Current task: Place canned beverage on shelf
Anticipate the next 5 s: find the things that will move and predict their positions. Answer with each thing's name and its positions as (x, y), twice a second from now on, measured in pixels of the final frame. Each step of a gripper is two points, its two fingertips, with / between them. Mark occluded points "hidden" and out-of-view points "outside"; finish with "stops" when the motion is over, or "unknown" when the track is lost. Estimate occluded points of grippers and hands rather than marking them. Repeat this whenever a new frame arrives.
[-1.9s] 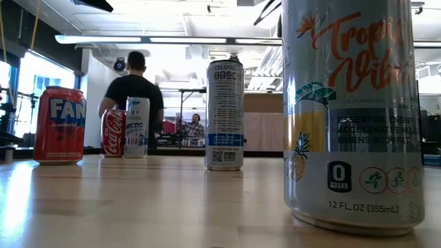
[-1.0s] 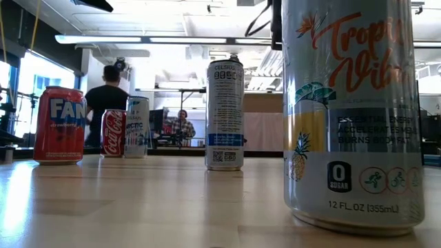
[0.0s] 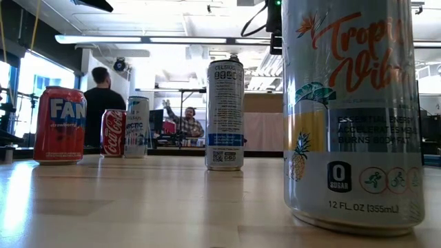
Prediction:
robot's right gripper: (291, 78)/(310, 79) (292, 79)/(312, 82) (295, 80)/(315, 82) (297, 81)/(317, 83) (303, 81)/(324, 83) (304, 81)/(325, 82) (304, 81)/(324, 82) (303, 81)/(324, 82) (300, 85)/(328, 86) (299, 87)/(331, 88) (308, 89)/(346, 94)

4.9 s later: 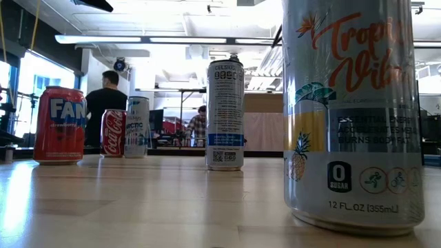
robot's right gripper: (307, 87)/(342, 91) (321, 77)/(364, 91) (277, 52)/(316, 87) (218, 25)/(250, 65) outside/(210, 17) (186, 30)/(222, 58) (201, 56)/(237, 77) (198, 78)/(234, 95) (202, 82)/(240, 96) (194, 64)/(232, 83) (201, 73)/(239, 90)

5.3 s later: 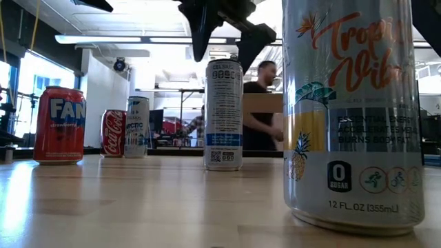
white and blue Celsius Arctic Vibe can: (223, 115) (226, 115) (233, 114) (245, 113) (238, 115) (227, 115) (228, 113) (231, 111) (234, 114) (239, 113) (243, 112)
robot's right gripper: (199, 88)/(237, 101) (206, 94)/(228, 101) (230, 91)/(242, 100) (248, 90)/(236, 98) (245, 97)/(225, 100) (229, 94)/(213, 98) (241, 92)/(215, 96) (251, 95)/(218, 94) (251, 99)/(220, 95) (264, 94)/(228, 92) (259, 97)/(226, 94)

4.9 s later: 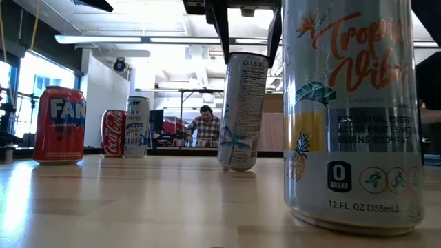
white and blue Celsius Arctic Vibe can: (243, 112) (243, 113) (249, 108) (250, 108) (252, 108) (253, 110) stops
robot's right gripper: (262, 95)/(227, 93) (261, 96)/(227, 95) (269, 84)/(231, 83) (270, 82)/(230, 84) (266, 88)/(228, 90) (264, 86)/(227, 92) (265, 85)/(230, 92) (270, 86)/(231, 95) (272, 85)/(228, 95) (270, 89)/(226, 96) (268, 90)/(226, 97)

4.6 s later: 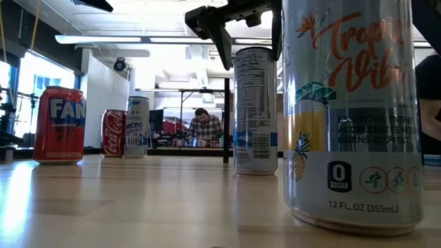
white and blue Celsius Arctic Vibe can: (256, 111) (255, 111) (255, 111) (255, 111) (260, 111) (261, 112) (261, 112) (262, 112) (267, 111) (288, 111) (288, 111)
robot's right gripper: (269, 89)/(226, 96) (269, 89)/(226, 96) (267, 87)/(226, 97) (267, 87)/(227, 97) (262, 84)/(235, 93) (266, 83)/(232, 93) (270, 79)/(229, 95) (266, 82)/(230, 98) (300, 99)/(260, 114) (311, 93)/(267, 103) (307, 92)/(261, 102)

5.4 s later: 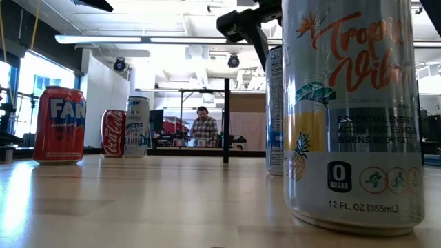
white and blue Celsius Arctic Vibe can: (287, 110) (285, 110) (283, 106) (280, 99) (277, 101) (277, 106) (285, 114) stops
robot's right gripper: (303, 92)/(267, 99) (308, 93)/(267, 100) (296, 82)/(259, 86) (295, 87)/(266, 82) (277, 92)/(275, 84) (268, 94)/(279, 89) (277, 103)/(290, 98) (279, 103)/(290, 98) (284, 106)/(295, 93) (291, 100)/(292, 85) (313, 62)/(275, 45)

